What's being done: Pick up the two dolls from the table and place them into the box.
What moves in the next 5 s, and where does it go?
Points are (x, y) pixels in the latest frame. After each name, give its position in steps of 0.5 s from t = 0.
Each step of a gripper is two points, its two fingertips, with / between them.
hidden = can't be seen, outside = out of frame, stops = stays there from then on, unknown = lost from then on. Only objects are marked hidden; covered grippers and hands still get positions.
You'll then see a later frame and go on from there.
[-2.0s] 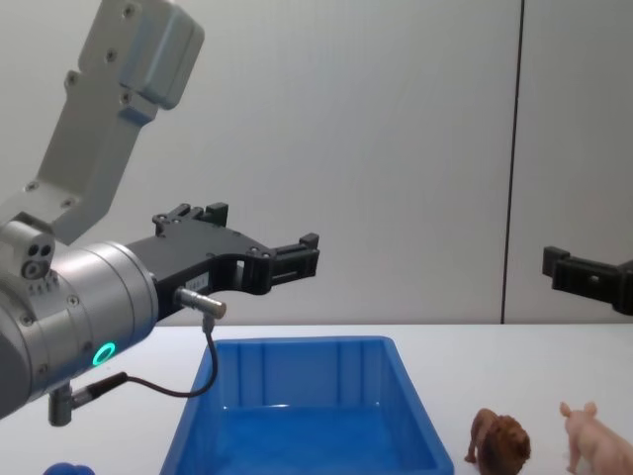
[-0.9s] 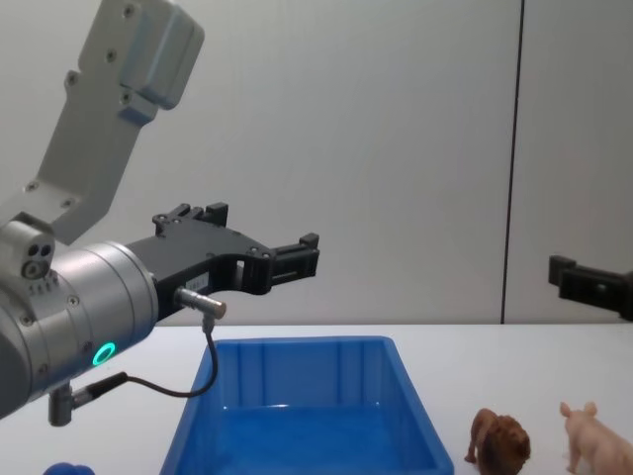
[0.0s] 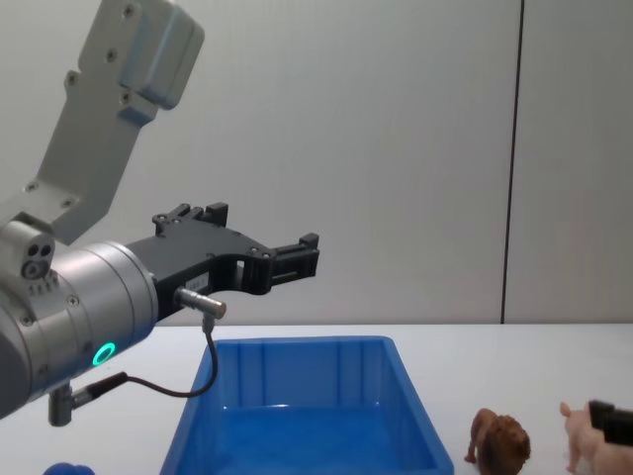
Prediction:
pink toy pig: (600, 445) (600, 445) (597, 433) (590, 404) (529, 312) (415, 301) (324, 410) (288, 454) stops
right gripper: (594, 414)/(631, 386) (581, 461)/(631, 433) (576, 463)/(631, 441) (579, 432)/(631, 422) (520, 338)/(569, 328) (408, 326)/(458, 314) (361, 349)/(426, 325) (386, 352)/(459, 325) (454, 377)/(529, 351) (475, 428)/(549, 400) (479, 446)/(532, 425)

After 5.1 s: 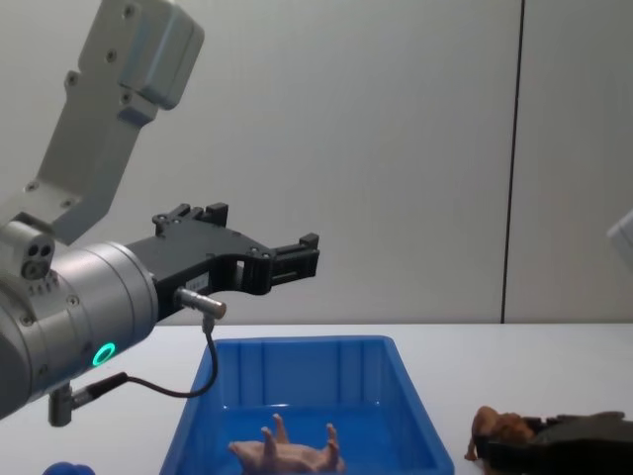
pink toy pig: (288, 454) (288, 454) (288, 454) (284, 454) (270, 453) stops
brown toy lion: (500, 440) (482, 375) (449, 331) (356, 372) (278, 410) stops
left gripper: (219, 212)/(311, 242) (219, 212)/(311, 242) (219, 212)/(311, 242) (219, 212)/(311, 242) (219, 212)/(311, 242) (214, 214)/(306, 245) (175, 242)/(270, 273) (97, 311)/(200, 338) (39, 394)/(146, 416) (21, 442)/(125, 460) (34, 464)/(117, 473)
right gripper: (480, 447)/(527, 428) (463, 378)/(512, 362) (432, 317)/(481, 303) (361, 299)/(412, 285) (368, 313)/(441, 295) (442, 315)/(514, 293) (479, 317)/(550, 292) (490, 317)/(562, 291) stops

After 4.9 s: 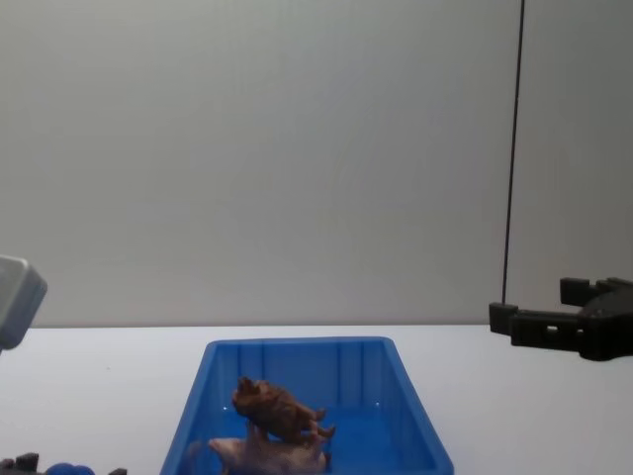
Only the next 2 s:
small blue toy: (68, 473) (74, 461) (120, 399) (217, 337) (279, 390)
left gripper: (30, 462)/(120, 473) (53, 456)/(114, 462) (102, 383)/(156, 391) (205, 298)/(255, 312) (285, 250)/(363, 276)

